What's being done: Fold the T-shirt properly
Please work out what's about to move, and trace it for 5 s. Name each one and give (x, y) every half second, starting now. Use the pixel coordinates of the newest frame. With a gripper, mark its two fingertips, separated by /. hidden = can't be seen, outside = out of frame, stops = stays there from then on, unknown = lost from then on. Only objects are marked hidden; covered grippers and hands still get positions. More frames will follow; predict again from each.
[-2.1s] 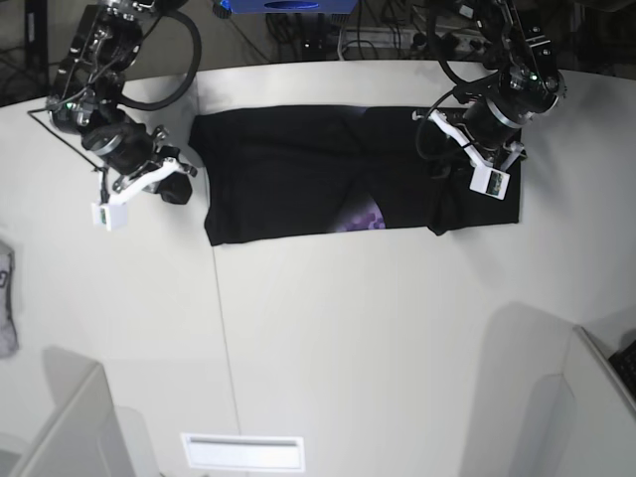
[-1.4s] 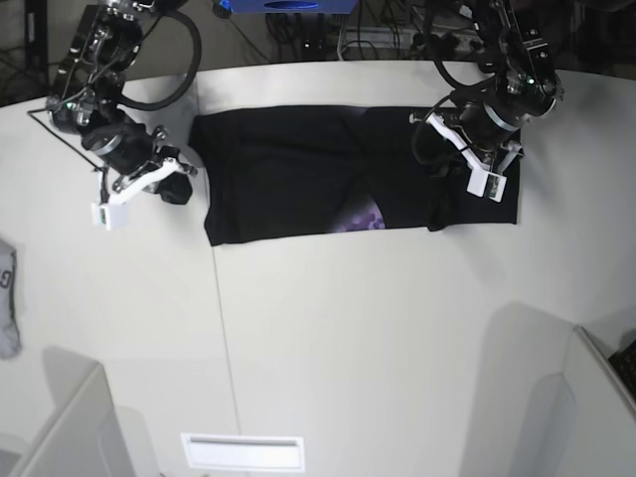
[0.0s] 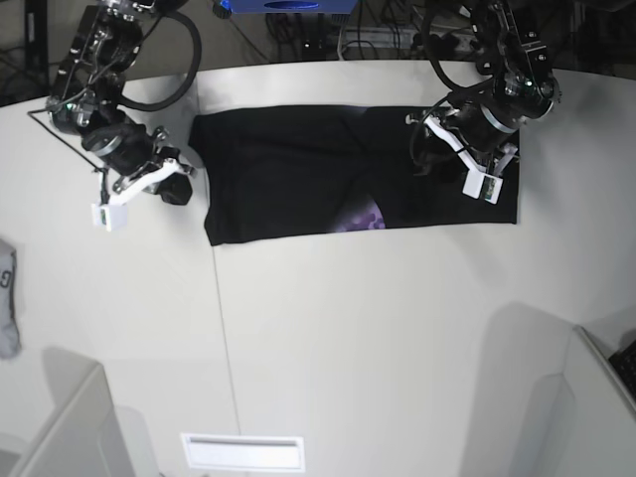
black T-shirt with sun print: (352, 171) (352, 171) (352, 171) (352, 171) (352, 171) (343, 183) (364, 183) (386, 181) (383, 186) (353, 197) (344, 204)
robot's left gripper: (439, 182)/(410, 173) (495, 177)/(495, 177) (594, 139)/(594, 139) (583, 138)/(583, 138) (532, 157)/(532, 157) (488, 174)/(488, 174) (486, 169)/(486, 168) (512, 160)/(512, 160) (466, 174)/(465, 174) (415, 200)/(415, 200) (405, 204)/(405, 204)
robot's right gripper: (181, 209)/(181, 209) (182, 210)/(182, 210) (208, 203)/(188, 191) (220, 194)/(200, 183) (242, 189)/(223, 181) (217, 213)/(215, 212) (289, 216)/(287, 216) (366, 203)/(363, 203) (379, 208)/(376, 209) (328, 238)/(325, 238) (353, 245)/(350, 246)

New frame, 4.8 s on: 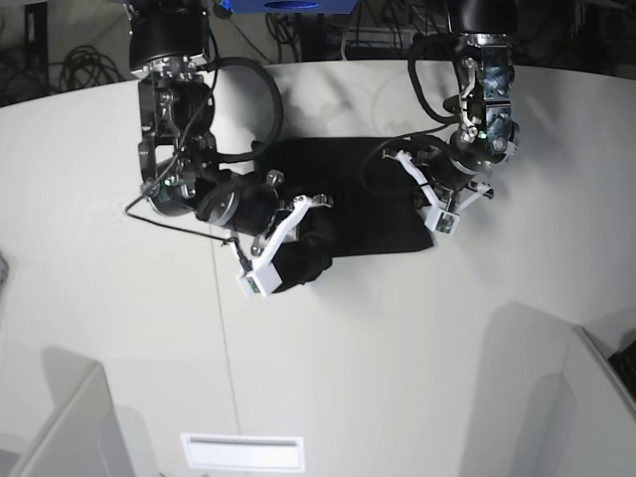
black T-shirt with sun print: (338, 203) (353, 206) (358, 207) (360, 204) (360, 202) (365, 199) (373, 196) (373, 196) (373, 196) (366, 194) (353, 190)
robot's left gripper: (405, 205)/(405, 205) (408, 203)/(408, 203) (415, 200)/(415, 200) (477, 185)/(477, 185) (563, 138)/(563, 138) (585, 136)/(584, 136) (579, 139)/(578, 139) (517, 184)/(474, 177) (443, 205)/(405, 206) (405, 200)/(398, 200) (395, 211)/(389, 209)
robot's right gripper: (330, 248)/(327, 248) (382, 239)/(380, 240) (403, 232)/(400, 233) (392, 221)/(389, 221) (410, 221)/(384, 223) (472, 197)/(445, 207) (431, 231)/(430, 232) (323, 224)/(323, 224) (298, 213)/(298, 213) (227, 220)/(227, 220) (186, 203)/(185, 203)

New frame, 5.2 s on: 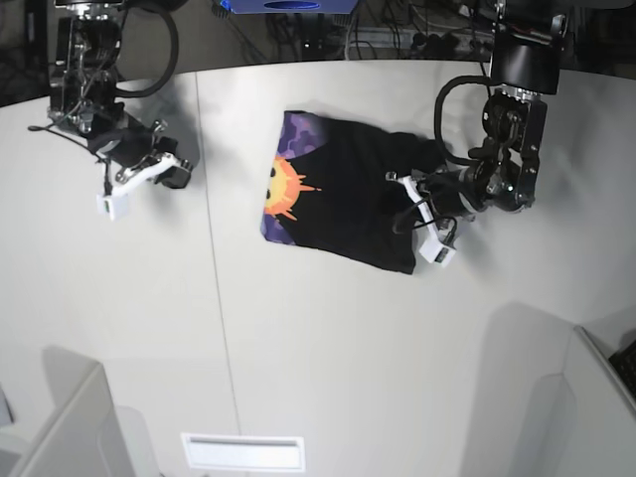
black T-shirt with sun print: (348, 189) (338, 173) (344, 165) (346, 181) (323, 193) (316, 193) (312, 190) stops
robot's left gripper: (387, 213)/(382, 210) (364, 208)/(360, 202) (358, 208)/(357, 200) (343, 224)/(343, 216) (314, 228)/(313, 220) (302, 225)/(303, 218) (300, 225)/(301, 218) (293, 278)/(297, 224) (314, 343)/(291, 290) (419, 236)/(419, 236) (432, 138)/(432, 138)
robot's right gripper: (181, 191)/(181, 191) (173, 171)/(173, 171) (171, 171)/(170, 171) (166, 172)/(166, 172) (158, 169)/(158, 169) (159, 168)/(159, 168) (160, 163)/(160, 163) (160, 163)/(160, 163) (157, 172)/(157, 172) (146, 138)/(146, 138) (150, 101)/(150, 101)

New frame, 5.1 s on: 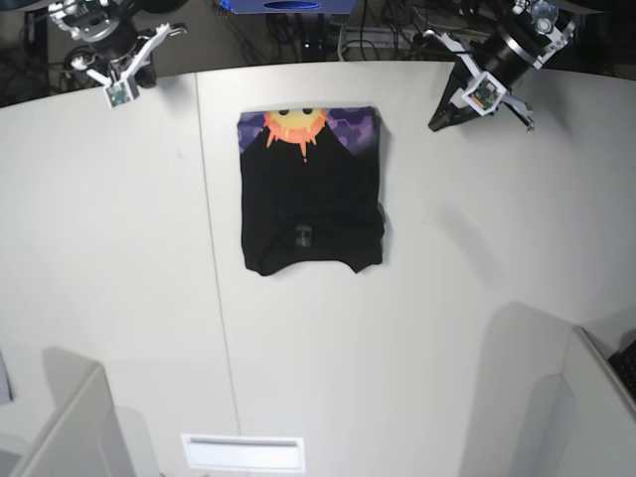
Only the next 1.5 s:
robot's left gripper: (430, 118)/(429, 118) (423, 48)/(423, 48) outside outside
robot's right gripper: (152, 87)/(152, 87) (156, 27)/(155, 27) outside outside

